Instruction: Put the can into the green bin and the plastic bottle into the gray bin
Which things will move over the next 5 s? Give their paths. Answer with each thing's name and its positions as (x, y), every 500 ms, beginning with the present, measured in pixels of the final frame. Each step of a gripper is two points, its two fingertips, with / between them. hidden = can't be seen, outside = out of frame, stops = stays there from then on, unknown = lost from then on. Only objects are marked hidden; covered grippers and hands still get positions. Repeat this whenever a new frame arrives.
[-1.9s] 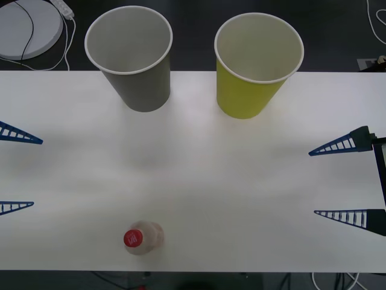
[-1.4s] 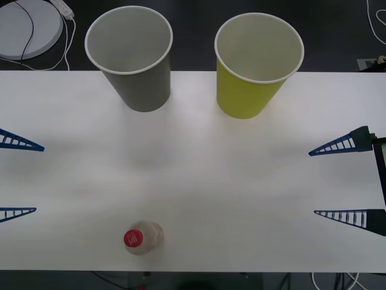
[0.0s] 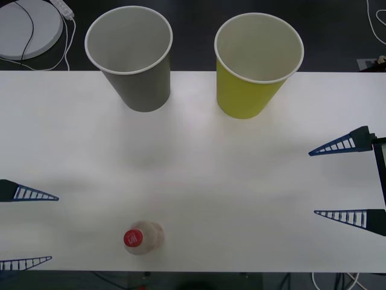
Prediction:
robot's left gripper: (50, 256)/(58, 202) (68, 262)/(75, 210) (81, 270)/(88, 216) (100, 271)/(104, 219) (116, 267)/(118, 217) (126, 271)/(128, 220) (137, 268)/(138, 218) (147, 266)/(147, 216) (151, 266)/(151, 216) (154, 259)/(153, 221) (154, 245)/(154, 234)

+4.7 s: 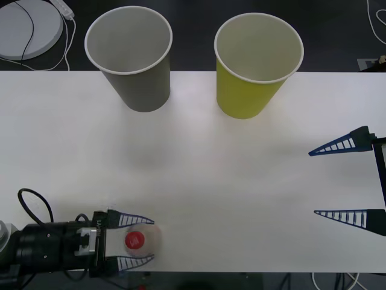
plastic bottle with red cap: (144, 240) (137, 238) (129, 234) (111, 221) (94, 208) (77, 193) (65, 174) (53, 163) (38, 156) (24, 146) (15, 130)
robot's left gripper: (154, 253)/(154, 228) (154, 245)/(154, 233) (145, 241)/(145, 229) (133, 223)/(132, 212) (115, 203)/(113, 192) (96, 190)/(92, 180) (83, 165)/(77, 157) (70, 154)/(63, 147) (57, 147)/(50, 141) (44, 136)/(37, 130) (35, 120)/(28, 114)

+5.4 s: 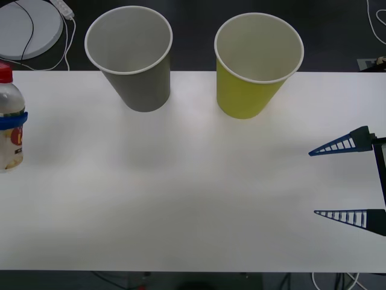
plastic bottle with red cap: (5, 121) (2, 103) (1, 85) (1, 72) (4, 57) (13, 39) (25, 25) (46, 11) (72, 6) (93, 3) (109, 3)
robot's left gripper: (24, 111)/(17, 105) (22, 95)/(15, 89) (23, 80)/(16, 74) (19, 70)/(13, 63) (26, 53)/(20, 46) (37, 39)/(31, 32) (48, 23)/(42, 15) (75, 7)/(69, 1) outside outside (138, 1)/outside

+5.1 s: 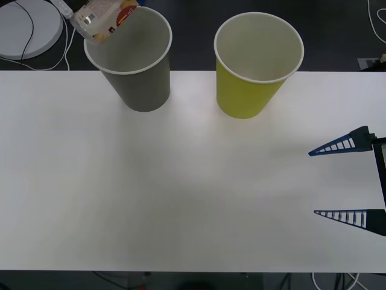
plastic bottle with red cap: (112, 3) (116, 4) (124, 31) (134, 62) (148, 57) stops
robot's left gripper: (140, 1)/outside (143, 1)/outside outside (156, 7)/outside (152, 6)/outside (136, 20)/outside (112, 36)/(91, 8) (88, 61)/(71, 32) (64, 109)/(55, 71) (39, 154)/(41, 106) (33, 189)/(42, 133)

